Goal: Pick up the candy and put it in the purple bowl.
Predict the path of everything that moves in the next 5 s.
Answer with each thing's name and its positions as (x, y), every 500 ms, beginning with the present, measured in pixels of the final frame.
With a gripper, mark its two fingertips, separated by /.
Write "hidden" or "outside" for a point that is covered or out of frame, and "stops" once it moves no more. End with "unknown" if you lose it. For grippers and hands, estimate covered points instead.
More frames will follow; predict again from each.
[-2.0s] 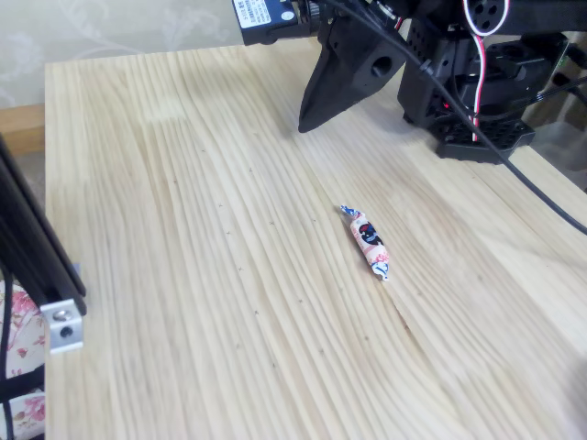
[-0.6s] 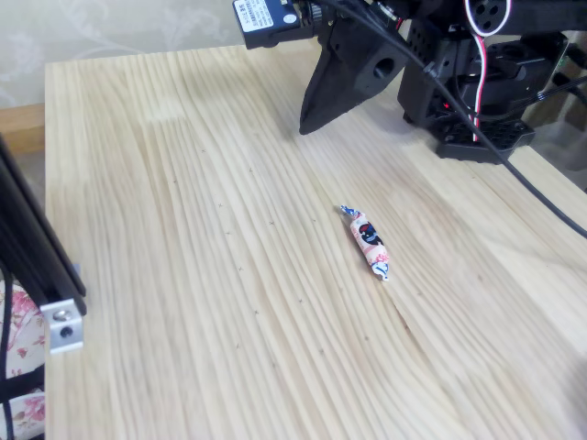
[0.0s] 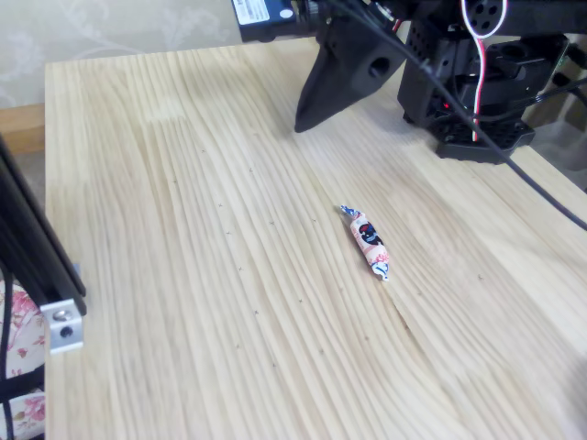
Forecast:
black gripper: (297, 125)/(297, 131) (297, 114)/(298, 121) (297, 103)/(299, 110) (322, 109)/(325, 117) (363, 126)/(368, 134) (383, 146)/(396, 153) (370, 170)/(404, 173) (355, 192)/(408, 192) (334, 202)/(397, 204) (330, 217)/(394, 218) (332, 228)/(391, 227)

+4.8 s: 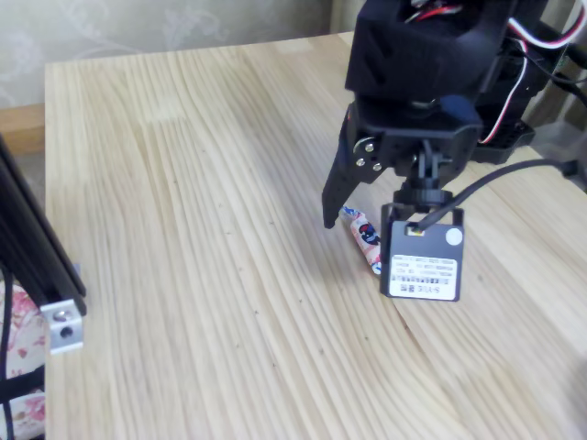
wrapped candy: (368, 241) (369, 240) (370, 238) (382, 226) (432, 166) hidden hidden hidden hidden hidden hidden
black gripper: (328, 226)/(393, 226) (337, 229)/(388, 228) (345, 232)/(383, 229) (361, 222)/(389, 218) (407, 156)/(441, 155) outside outside outside outside outside outside

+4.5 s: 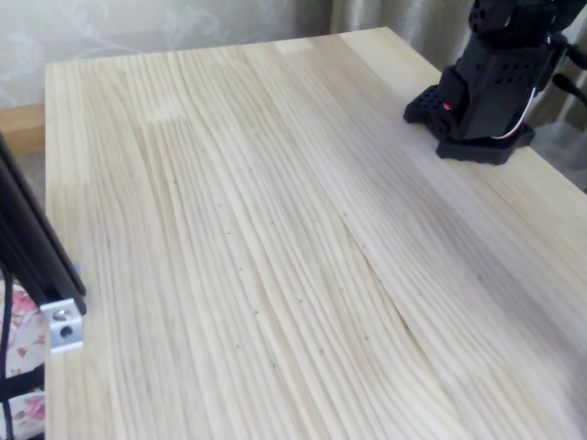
black gripper: outside outside outside outside outside (286, 116)/(292, 126) (287, 113)/(291, 121) (288, 109)/(290, 116) (294, 117)/(296, 124) (300, 124)/(301, 131) (303, 127)/(304, 134)

